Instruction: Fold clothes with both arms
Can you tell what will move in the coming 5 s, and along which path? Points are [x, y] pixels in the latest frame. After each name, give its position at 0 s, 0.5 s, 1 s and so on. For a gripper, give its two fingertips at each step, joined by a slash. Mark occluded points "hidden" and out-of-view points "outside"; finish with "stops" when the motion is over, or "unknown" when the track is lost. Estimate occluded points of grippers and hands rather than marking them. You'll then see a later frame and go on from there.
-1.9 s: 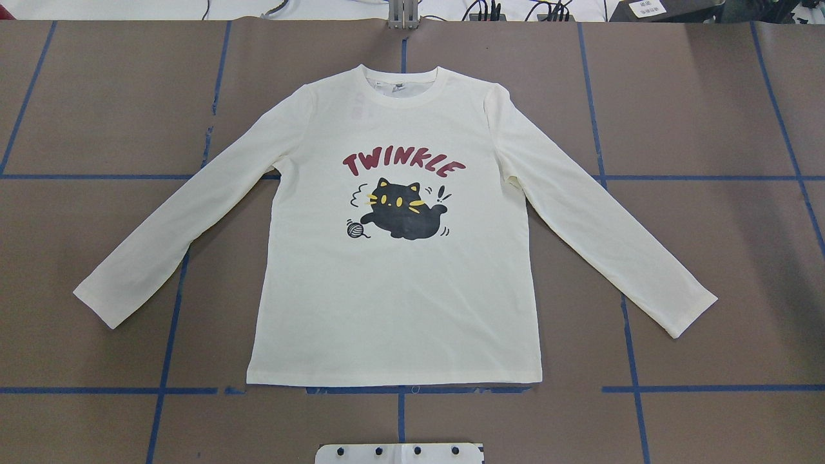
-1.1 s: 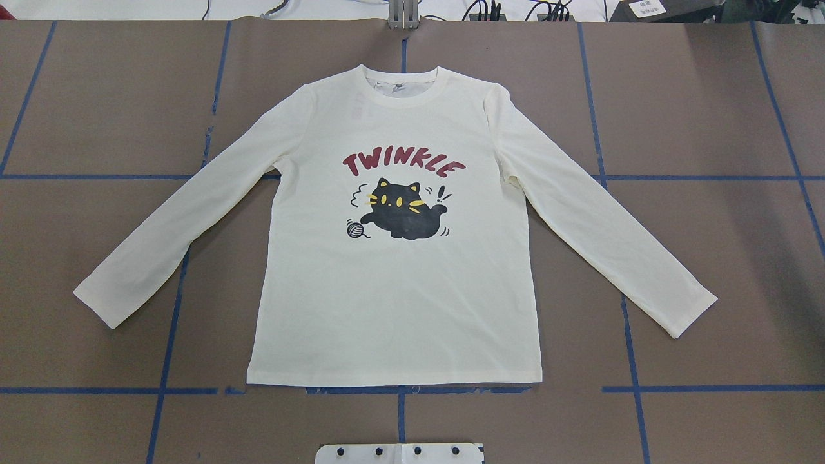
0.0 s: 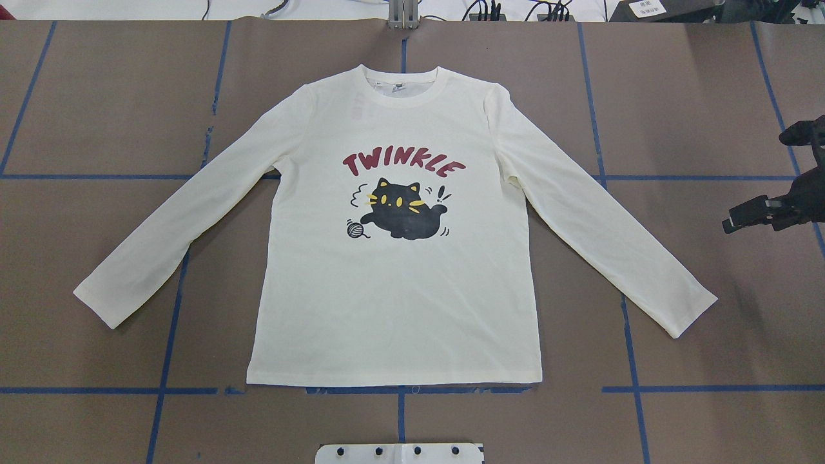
white long-sleeved shirt: [396, 228] [396, 228] [396, 228] [396, 228] [396, 228] [396, 228] [396, 228] [391, 227] [384, 226] [374, 226] [366, 226]
robot's right gripper: [727, 229]/[772, 226] [690, 250]/[734, 256] [683, 278]/[726, 285] [690, 292]/[730, 298] [700, 298]/[721, 302] [700, 301]/[722, 304] [706, 303]/[707, 303] [688, 291]/[689, 291] [600, 214]/[601, 214] [459, 154]/[461, 155] [321, 145]/[322, 145]

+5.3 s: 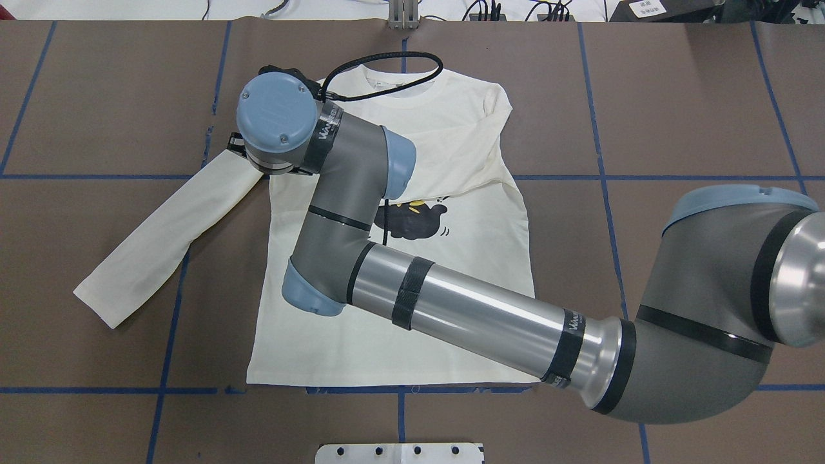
robot's left gripper: outside outside outside/[31, 136] [61, 149]/[96, 149] [93, 161]/[132, 161] [44, 210]/[85, 208] [39, 244]/[80, 239] [71, 274]/[111, 270] [72, 285]/[107, 282] [69, 288]/[101, 285] [84, 288]/[97, 286]
robot's right gripper: [272, 164]/[274, 164] [249, 191]/[256, 193] [235, 155]/[276, 168] [368, 102]/[415, 127] [518, 86]/[561, 110] [554, 94]/[598, 115] [563, 99]/[607, 120] [561, 107]/[605, 128] [555, 117]/[598, 137] [546, 124]/[589, 142] [541, 127]/[585, 145]

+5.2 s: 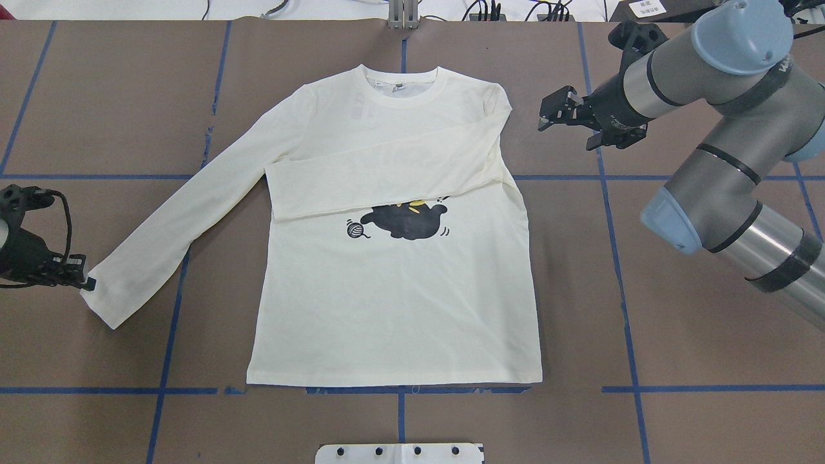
white long-sleeved shirt: [362, 227] [378, 228] [392, 228] [398, 229] stops
robot's left gripper: [91, 287]/[95, 286] [143, 266]/[144, 266] [329, 151]/[330, 151] [485, 132]/[487, 131] [506, 165]/[520, 157] [379, 155]/[405, 139] [293, 167]/[318, 155] [274, 176]/[300, 164] [270, 178]/[297, 165] [263, 182]/[290, 170] [257, 187]/[285, 174]
robot's right gripper: [541, 127]/[585, 145] [549, 129]/[593, 147] [606, 130]/[650, 146] [632, 118]/[677, 135] [636, 114]/[681, 131] [595, 147]/[639, 170] [523, 277]/[566, 302] [522, 371]/[562, 393] [528, 370]/[555, 387] [524, 365]/[550, 380] [525, 372]/[531, 376]

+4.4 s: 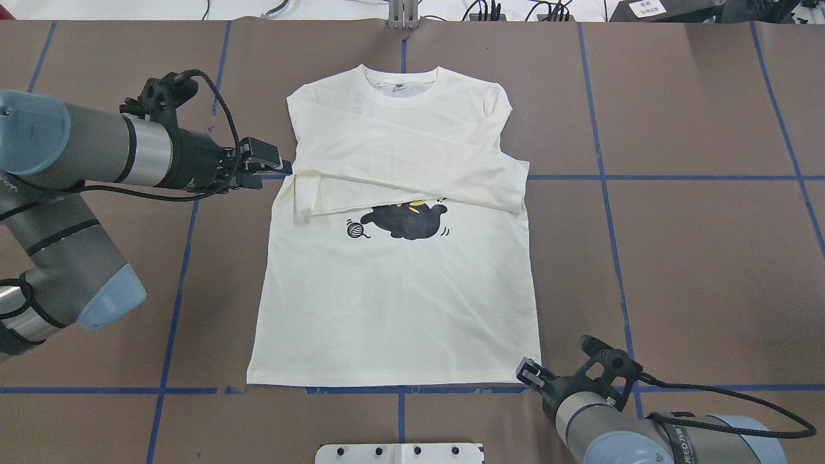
white long-sleeved shirt: [400, 229] [400, 229] [400, 229] [400, 229] [400, 229] [400, 229] [400, 229] [400, 229] [405, 240] [413, 252] [415, 234]
robot's left gripper: [264, 182]/[291, 169] [257, 186]/[285, 173] [265, 204]/[294, 189] [249, 314]/[282, 302] [225, 374]/[256, 362] [236, 385]/[265, 374] [245, 384]/[268, 375] [257, 379]/[257, 379] [258, 381]/[259, 381] [260, 404]/[261, 404] [298, 289]/[298, 289]
robot's right gripper: [527, 364]/[553, 380] [516, 367]/[539, 381] [528, 369]/[529, 370] [530, 368]/[531, 369] [531, 369]/[532, 370] [532, 369]/[533, 370] [533, 369]/[534, 370] [533, 369]/[534, 370] [543, 372]/[544, 373] [562, 394]/[564, 394] [557, 304]/[558, 305]

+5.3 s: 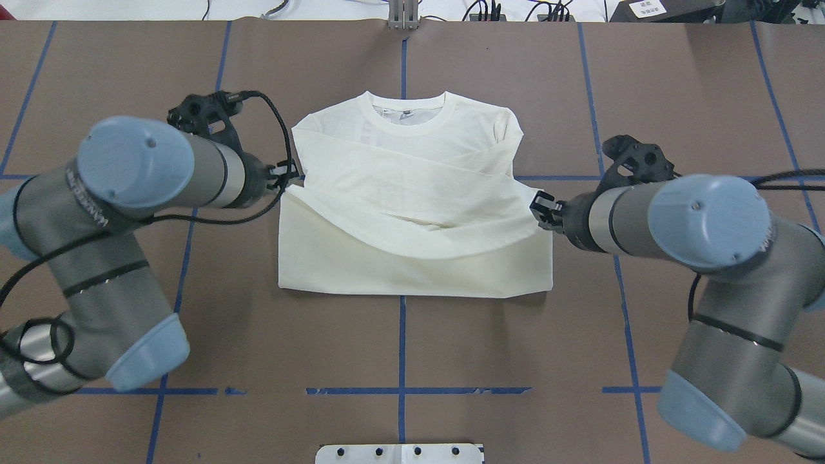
white long-sleeved shirt: [412, 200] [407, 183] [407, 177] stops
robot's left gripper: [282, 189]/[282, 189] [274, 120]/[274, 120] [280, 114]/[281, 114] [277, 118]/[277, 118] [277, 120]/[277, 120] [261, 132]/[271, 130] stops
robot's right gripper: [544, 225]/[545, 226] [537, 160]/[538, 160] [526, 146]/[527, 147] [523, 132]/[524, 133] [520, 124]/[521, 125] [518, 115]/[527, 119] [523, 130]/[561, 149] [517, 197]/[554, 222] [511, 217]/[543, 239] [520, 222]/[550, 243] [528, 228]/[546, 241]

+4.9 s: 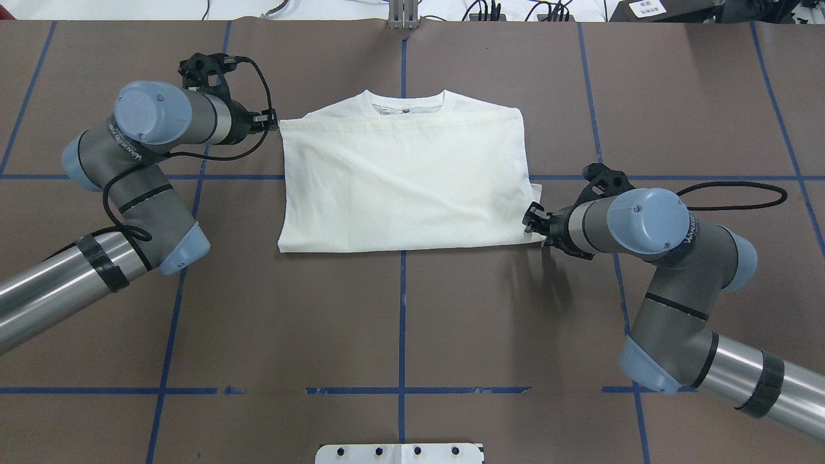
white long-sleeved shirt: [407, 175] [411, 180] [435, 208] [467, 273] [470, 285] [470, 285] [470, 285] [467, 284] [460, 280] [421, 249] [397, 214]
robot's left gripper: [256, 129]/[276, 125] [257, 128]/[277, 124] [261, 124]/[283, 120] [268, 129]/[290, 123] [293, 156]/[314, 145] [317, 248]/[342, 233] [321, 278]/[346, 264] [325, 274]/[336, 267] [319, 244]/[320, 244] [311, 151]/[311, 150] [335, 96]/[335, 96]
robot's right gripper: [526, 226]/[549, 242] [534, 235]/[535, 236] [553, 288]/[554, 289] [546, 408]/[550, 410] [535, 395]/[570, 412] [551, 305]/[593, 334] [562, 284]/[602, 314] [560, 283]/[600, 313] [562, 283]/[601, 312] [548, 275]/[587, 304] [521, 267]/[559, 298]

